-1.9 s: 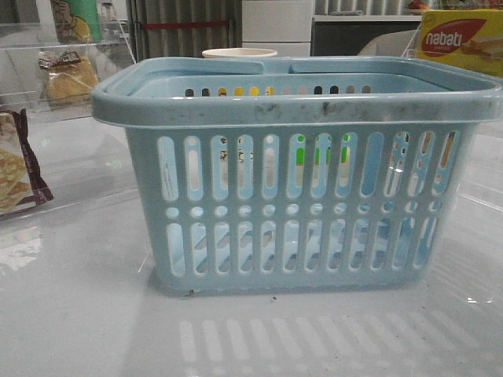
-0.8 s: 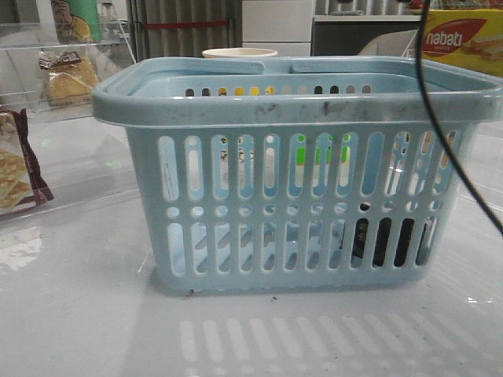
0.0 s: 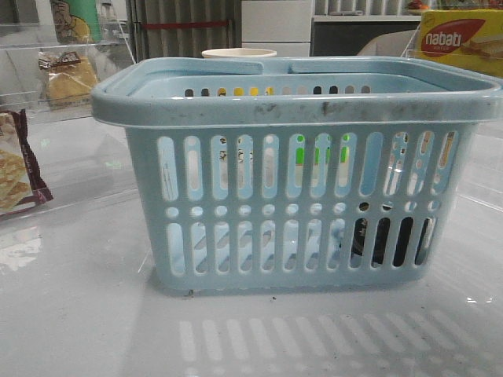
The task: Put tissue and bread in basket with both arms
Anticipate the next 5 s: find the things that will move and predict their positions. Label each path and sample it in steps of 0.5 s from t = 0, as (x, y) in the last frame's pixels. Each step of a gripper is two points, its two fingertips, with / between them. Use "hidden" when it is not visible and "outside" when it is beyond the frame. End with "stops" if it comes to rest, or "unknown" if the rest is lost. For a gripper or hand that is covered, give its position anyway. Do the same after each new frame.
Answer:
bread in clear wrapper: (69, 79) (69, 79) (69, 79) (69, 79) (68, 75) (62, 48) (44, 2) hidden (238, 97) (239, 195) (235, 197)
left gripper: outside outside (39, 53)/(4, 38) (63, 69)/(32, 55) (80, 77)/(55, 65) (60, 44)/(44, 38) outside outside (244, 42)/(222, 37) (264, 81)/(224, 70) outside

